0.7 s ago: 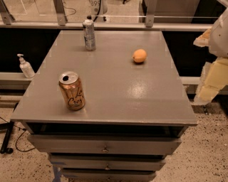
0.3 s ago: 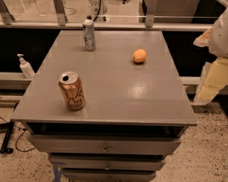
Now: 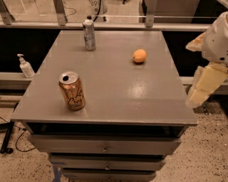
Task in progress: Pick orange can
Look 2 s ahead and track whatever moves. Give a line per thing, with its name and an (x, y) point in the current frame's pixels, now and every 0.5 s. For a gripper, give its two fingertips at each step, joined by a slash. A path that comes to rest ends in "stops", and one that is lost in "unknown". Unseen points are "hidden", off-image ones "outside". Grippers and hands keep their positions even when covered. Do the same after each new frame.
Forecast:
white robot gripper with yellow fingers: (189, 105)/(187, 47) (149, 109)/(150, 58) (109, 108)/(114, 61) (76, 105)/(86, 62) (58, 105)/(71, 68)

